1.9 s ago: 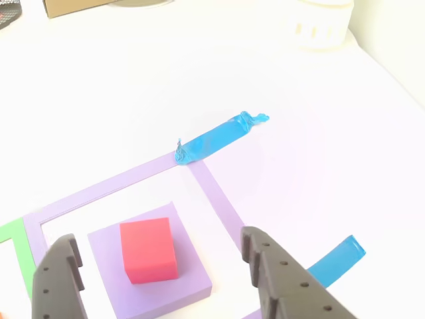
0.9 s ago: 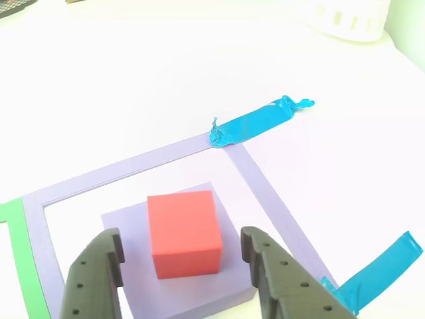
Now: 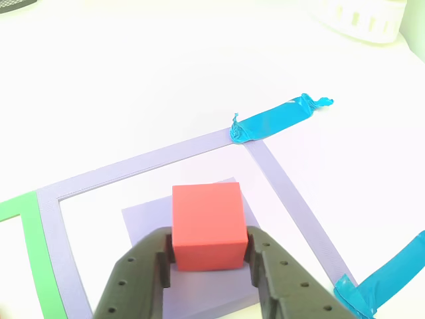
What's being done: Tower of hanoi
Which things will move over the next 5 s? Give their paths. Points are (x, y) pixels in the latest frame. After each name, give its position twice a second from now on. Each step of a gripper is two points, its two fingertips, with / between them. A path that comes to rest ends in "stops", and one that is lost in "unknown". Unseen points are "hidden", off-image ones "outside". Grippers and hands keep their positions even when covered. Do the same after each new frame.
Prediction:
small red cube: (209, 227) (209, 227) (209, 227) (209, 227) (209, 227) (209, 227) (209, 227) (207, 234) (204, 265) (177, 234) (116, 203)
large purple block: (202, 253) (234, 239) (268, 173) (303, 176) (351, 212) (390, 242) (400, 234) (395, 233) (385, 255) (326, 213) (243, 164)
green cube: hidden (42, 305) (145, 203) (181, 191) (202, 228) (209, 263) (207, 254) (194, 255) (192, 282) (169, 240) (114, 209)
gray robot gripper: (170, 229)/(248, 229) (170, 229)/(248, 229) (170, 229)/(248, 229) (170, 229)/(248, 229) (170, 229)/(248, 229) (170, 229)/(248, 229) (170, 229)/(248, 229) (143, 229)/(246, 229) (104, 232)/(245, 229) (184, 232)/(245, 229) (208, 232)/(244, 229)

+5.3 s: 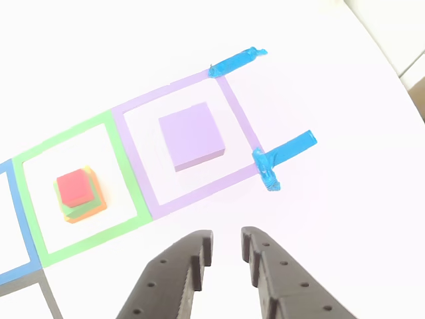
large purple block: (192, 136) (158, 197) (124, 258) (106, 273) (112, 278) (133, 258) (152, 237) (164, 225) (171, 219) stops
gray robot gripper: (210, 232)/(244, 229) (114, 252)/(245, 229) (19, 272)/(245, 229) (0, 280)/(245, 229) (0, 280)/(245, 229) (0, 265)/(245, 229) (6, 253)/(245, 229) (55, 241)/(247, 229) (90, 233)/(248, 229) stops

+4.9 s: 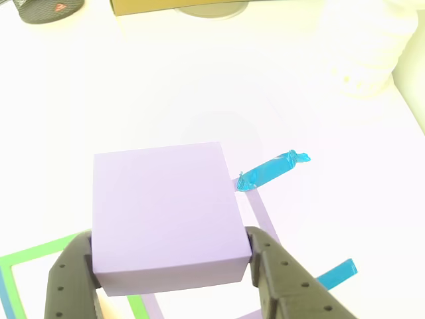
small red cube: hidden hidden (298, 227) (376, 278) (422, 309) hidden hidden hidden (400, 248) (342, 223) (247, 182)
large purple block: (171, 219) (171, 219) (171, 219) (171, 219) (171, 219) (171, 219) (171, 219) (166, 206) (161, 193) (135, 185) (93, 181)
green cube: hidden hidden (289, 229) (365, 276) (410, 305) hidden hidden hidden (373, 251) (321, 228) (236, 190)
gray robot gripper: (90, 233)/(248, 229) (90, 233)/(248, 229) (90, 233)/(248, 229) (90, 233)/(248, 229) (90, 233)/(248, 229) (90, 233)/(248, 229) (90, 233)/(248, 229) (124, 231)/(246, 229) (158, 230)/(245, 229) (180, 230)/(244, 229) (195, 231)/(244, 229)

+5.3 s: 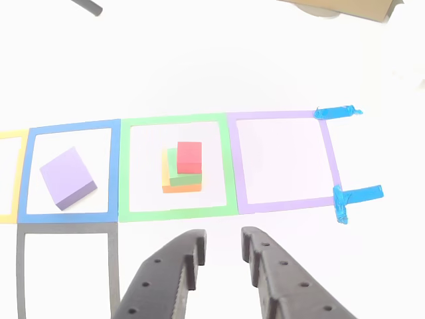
small red cube: (189, 158) (170, 202) (163, 235) (155, 252) (156, 248) (177, 251) (202, 257) (209, 258) stops
large purple block: (68, 179) (9, 227) (4, 266) (1, 290) hidden hidden (2, 292) (2, 284) (14, 287) (74, 232) (114, 197)
green cube: (185, 167) (165, 214) (157, 251) (149, 272) (149, 270) (167, 274) (190, 279) (201, 282) (213, 294) hidden hidden
gray robot gripper: (203, 231)/(244, 229) (62, 237)/(244, 229) (60, 238)/(245, 229) (59, 238)/(245, 229) (68, 236)/(245, 229) (95, 233)/(245, 229) (140, 230)/(246, 229) (170, 229)/(247, 229) stops

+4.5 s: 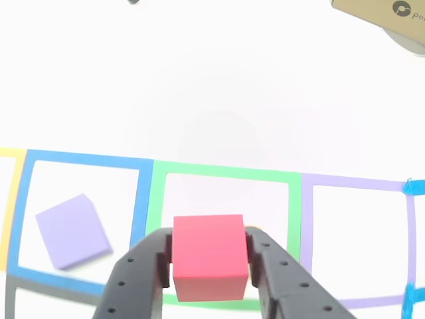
small red cube: (210, 257) (210, 257) (210, 257) (210, 257) (210, 257) (211, 260) (211, 262) (192, 292) (108, 202) (63, 169) (32, 171)
large purple block: (74, 232) (114, 197) (148, 186) (178, 249) (195, 257) (197, 264) (196, 272) (185, 299) (109, 209) (67, 178) (35, 179)
green cube: hidden hidden (315, 233) (397, 303) hidden hidden hidden hidden (274, 212) (219, 180) (161, 156)
gray robot gripper: (170, 229)/(247, 229) (170, 229)/(247, 229) (170, 229)/(247, 229) (170, 229)/(247, 229) (170, 229)/(247, 229) (153, 229)/(247, 229) (121, 230)/(246, 229) (137, 230)/(245, 229) (197, 231)/(244, 229) (210, 232)/(244, 229) (190, 232)/(244, 229)

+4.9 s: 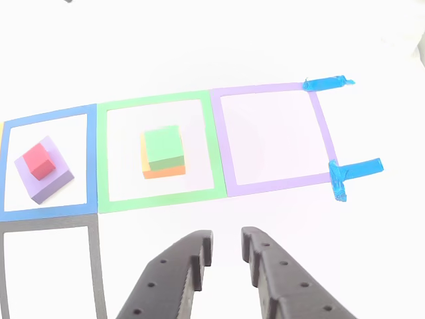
small red cube: (39, 161) (1, 209) hidden hidden hidden hidden hidden hidden hidden (33, 236) (44, 228)
large purple block: (44, 170) (2, 213) (1, 273) (1, 283) hidden hidden (0, 278) (2, 271) (20, 256) (41, 240) (39, 240)
green cube: (165, 148) (147, 189) (152, 249) (165, 256) (168, 252) (168, 250) (193, 248) (198, 247) stops
gray robot gripper: (210, 232)/(244, 229) (112, 231)/(244, 229) (70, 236)/(245, 229) (61, 237)/(245, 229) (61, 237)/(245, 229) (63, 237)/(245, 229) (124, 231)/(245, 229) (143, 229)/(246, 229) stops

